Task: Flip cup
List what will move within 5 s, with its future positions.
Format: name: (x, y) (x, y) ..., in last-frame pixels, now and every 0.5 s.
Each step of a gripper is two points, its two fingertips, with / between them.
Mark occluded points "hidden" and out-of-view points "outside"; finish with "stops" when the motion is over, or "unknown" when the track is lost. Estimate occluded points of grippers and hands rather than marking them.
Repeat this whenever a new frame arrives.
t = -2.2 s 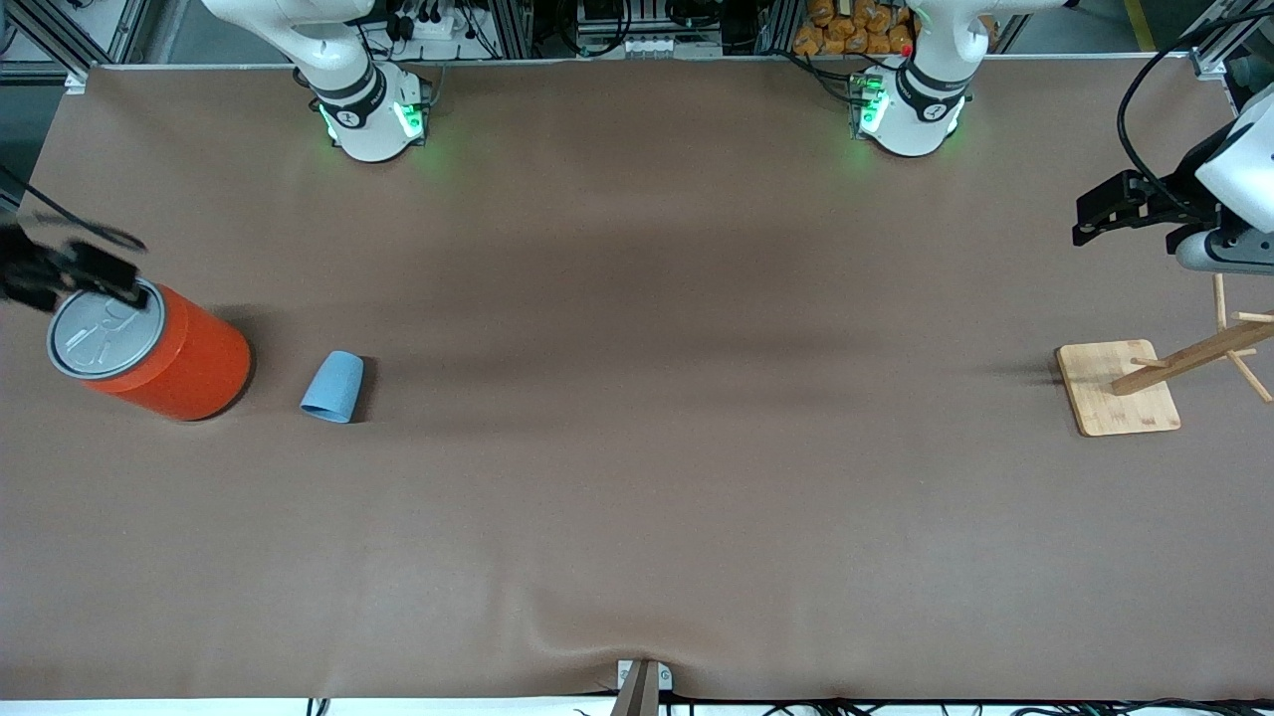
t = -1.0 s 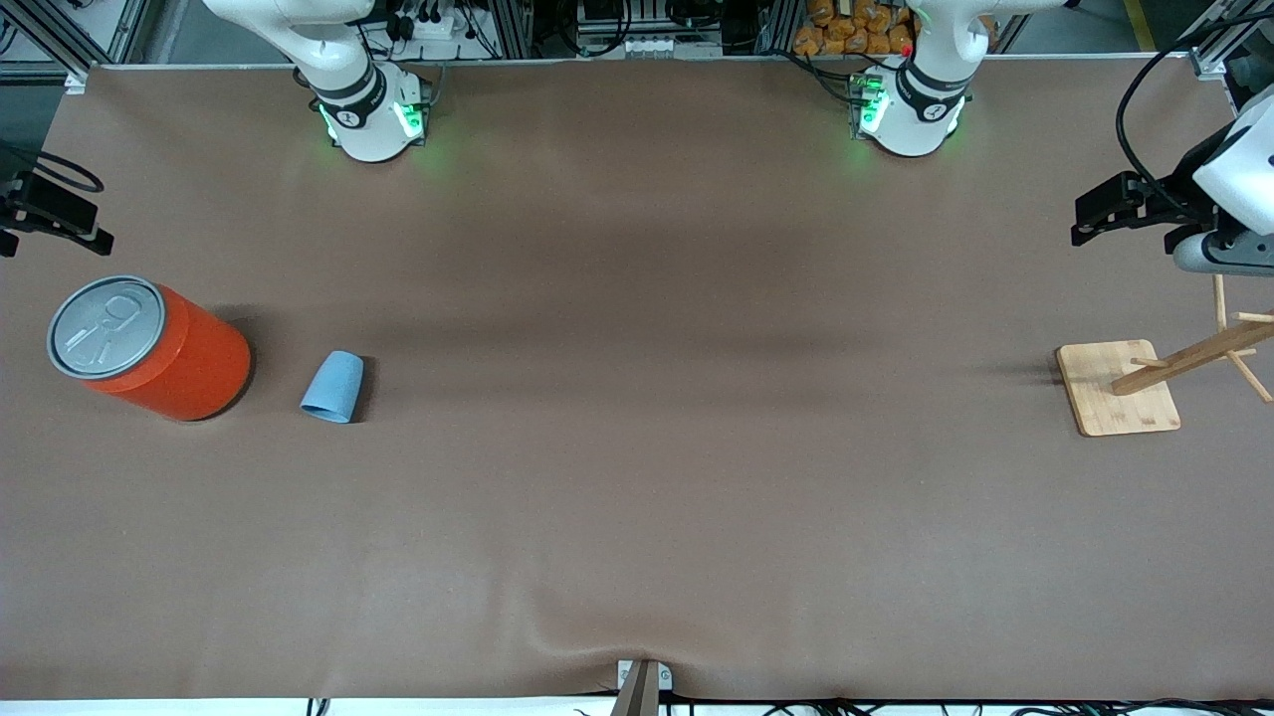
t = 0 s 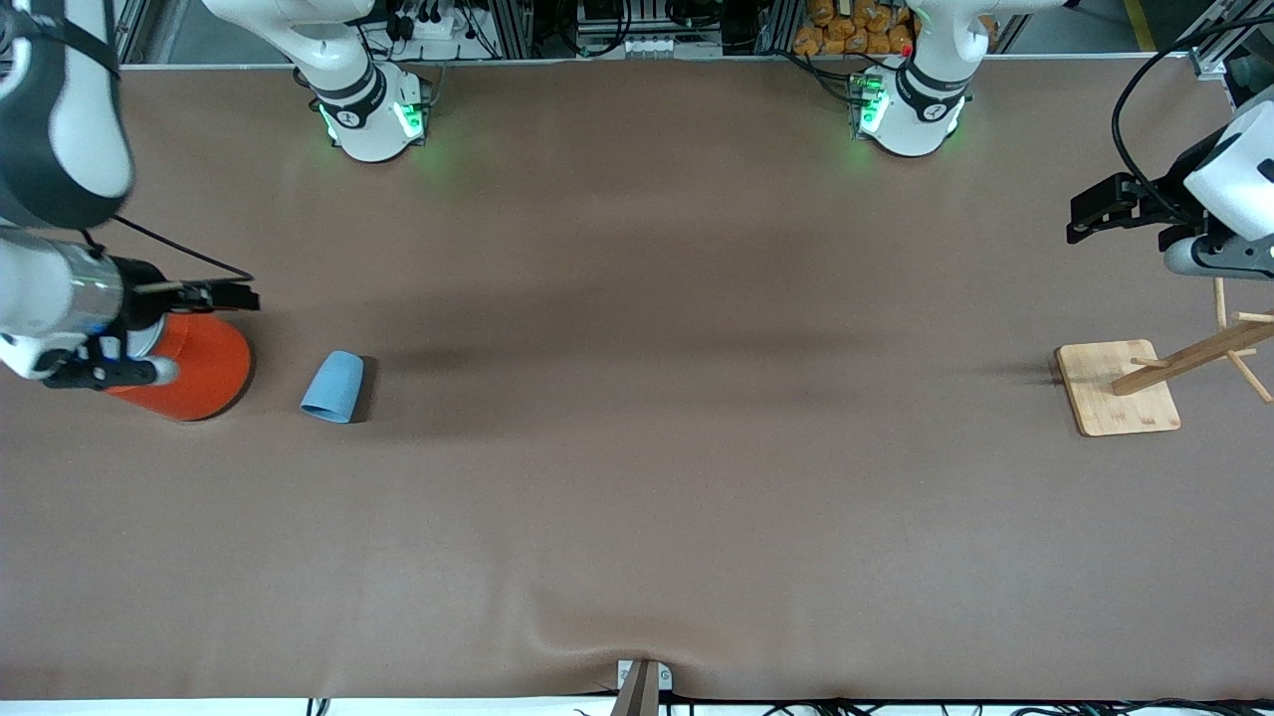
blue cup: (332, 386) (332, 386) (332, 386) (332, 386) (349, 399) (427, 427) (566, 424) (660, 374) (680, 340) stops
robot's right gripper: (188, 304)/(253, 301) (261, 343)/(316, 342) (277, 372)/(331, 368) (302, 384)/(352, 380) (322, 390)/(363, 385) (396, 429)/(439, 412) (556, 430)/(591, 396) (643, 395)/(658, 356) (673, 358)/(680, 321) stops

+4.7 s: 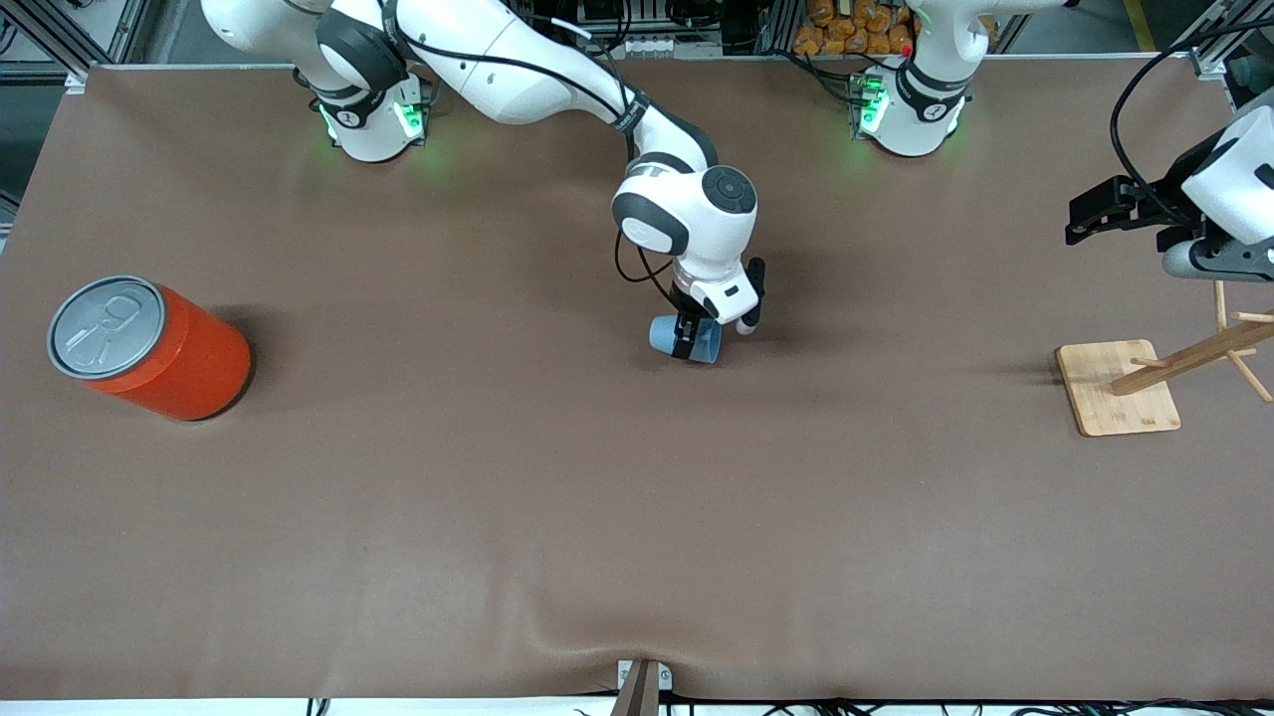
robot's left gripper: (1071, 238)/(1155, 243) (1071, 238)/(1155, 243) (1071, 238)/(1155, 243) (1071, 238)/(1155, 243) (1071, 239)/(1155, 244) (1067, 243)/(1150, 248) (1023, 269)/(1102, 272) (940, 319)/(1000, 323) (796, 361)/(841, 361) (709, 383)/(749, 376) (672, 366)/(714, 361)
robot's right gripper: (677, 355)/(684, 320) (677, 357)/(683, 320) (675, 361)/(682, 319) (671, 354)/(679, 310) (623, 331)/(645, 281) (412, 440)/(467, 392) (187, 444)/(266, 407) (87, 325)/(159, 325) (92, 243)/(165, 245) (73, 247)/(150, 241) (59, 226)/(140, 219)

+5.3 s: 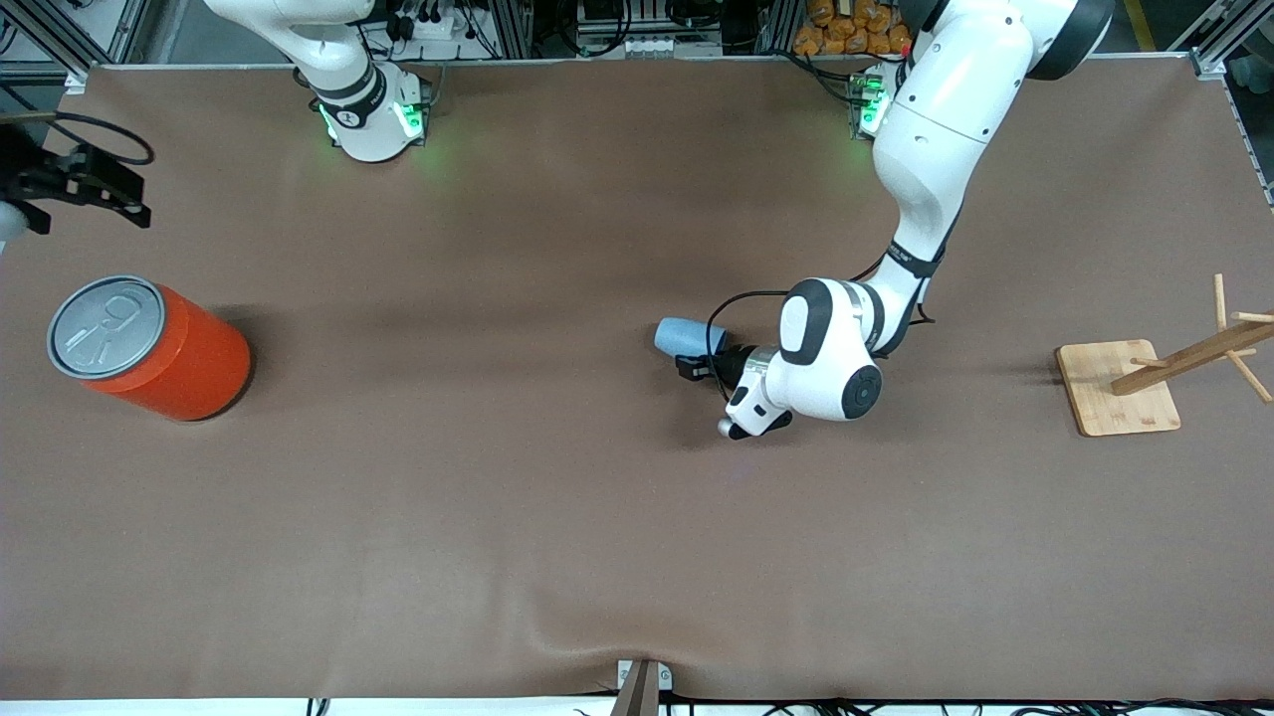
blue cup: (689, 340) (714, 334) (766, 367) (844, 396) (908, 420) (913, 427) (896, 422) stops
robot's left gripper: (676, 360)/(703, 355) (694, 350)/(700, 349) (731, 373)/(734, 372) (839, 409)/(842, 408) (899, 431)/(903, 429) (900, 444)/(904, 442) (883, 441)/(900, 432) (921, 418)/(977, 395) (973, 348)/(1040, 330) (1021, 272)/(1097, 260) (1034, 218)/(1116, 214)

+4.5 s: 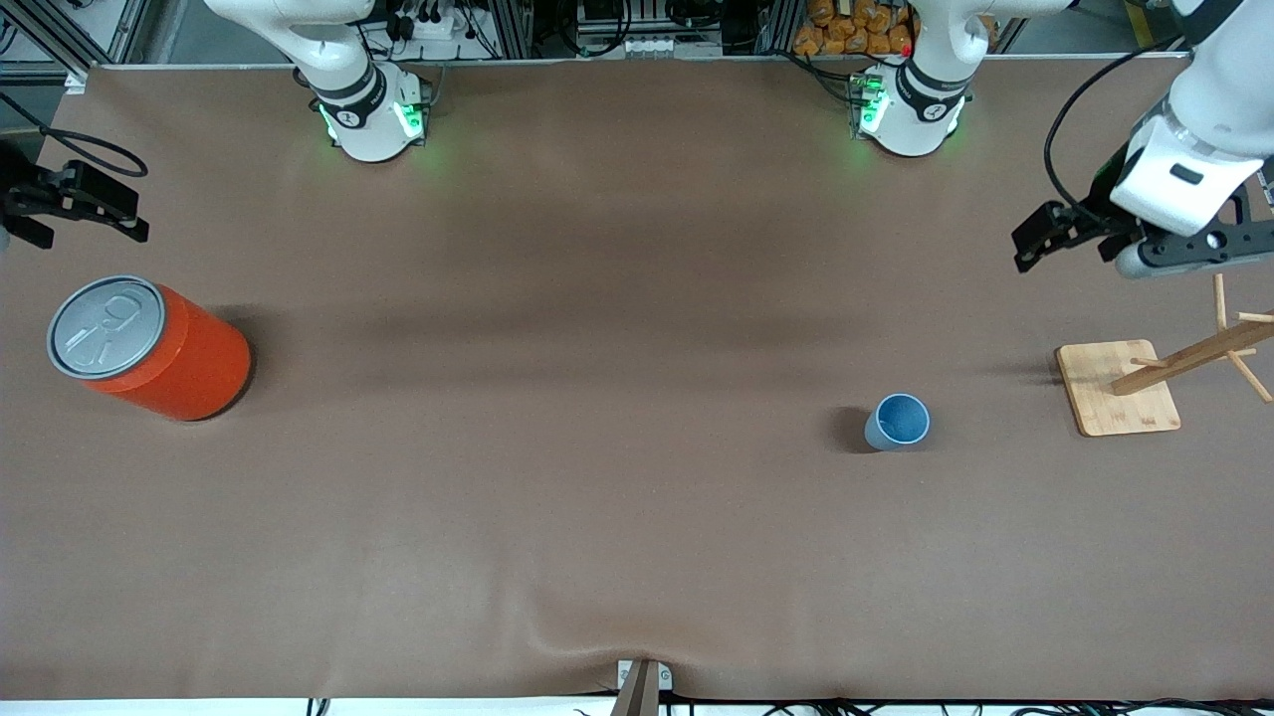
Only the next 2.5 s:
robot's left gripper: (1021, 269)/(1098, 257) (1035, 217)/(1117, 213) (1051, 218)/(1139, 219) (1067, 223)/(1156, 223) (1083, 217)/(1173, 215) (1074, 219)/(1163, 218)

